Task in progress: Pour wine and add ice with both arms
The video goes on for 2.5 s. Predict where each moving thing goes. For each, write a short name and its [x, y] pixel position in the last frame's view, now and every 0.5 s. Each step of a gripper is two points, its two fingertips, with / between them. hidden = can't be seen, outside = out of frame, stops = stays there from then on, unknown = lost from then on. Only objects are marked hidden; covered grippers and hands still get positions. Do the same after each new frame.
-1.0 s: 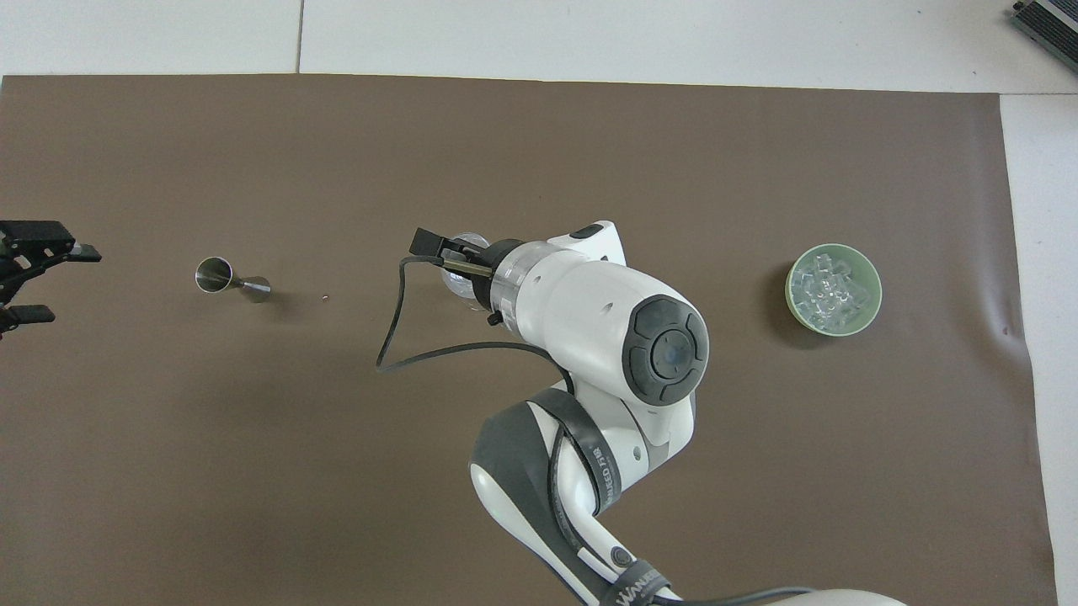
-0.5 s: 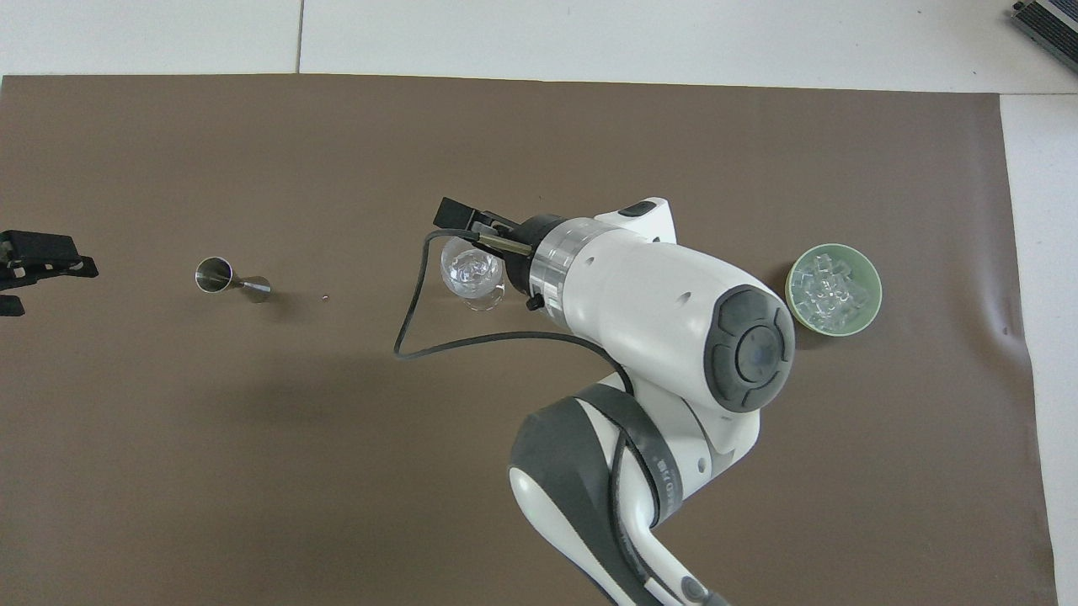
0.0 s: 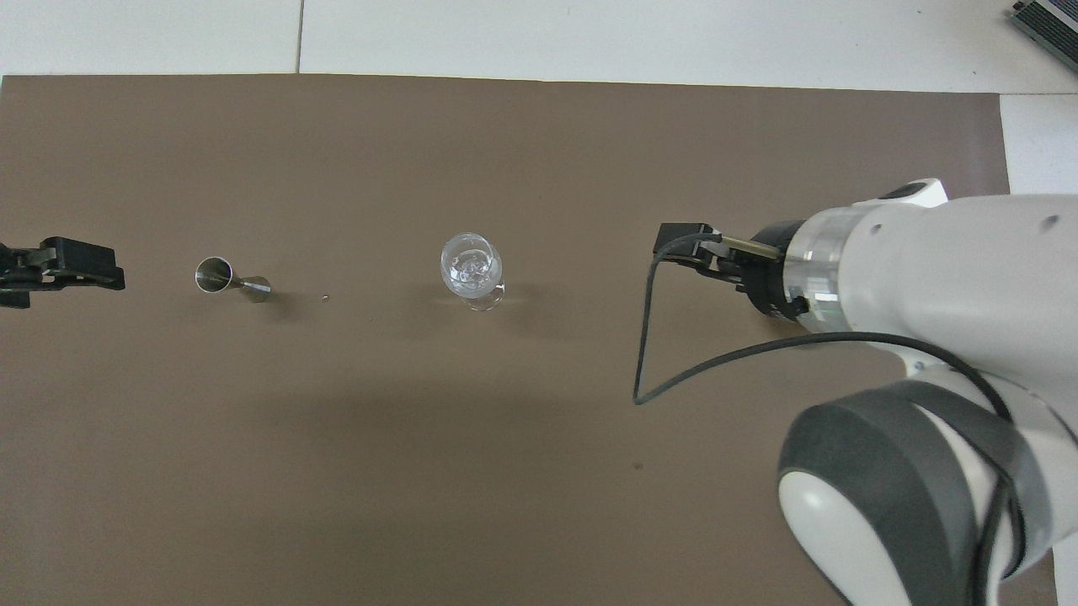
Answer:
robot's left gripper: [115, 278]/[27, 296] [111, 285]/[18, 298] [120, 282]/[28, 295] [138, 287]/[48, 299] stops
robot's right gripper: [737, 279]/[663, 250] [990, 310]/[894, 293] [1057, 293]/[947, 287] [1030, 272]/[924, 268] [1024, 292]/[918, 288] [1015, 305]/[911, 301]

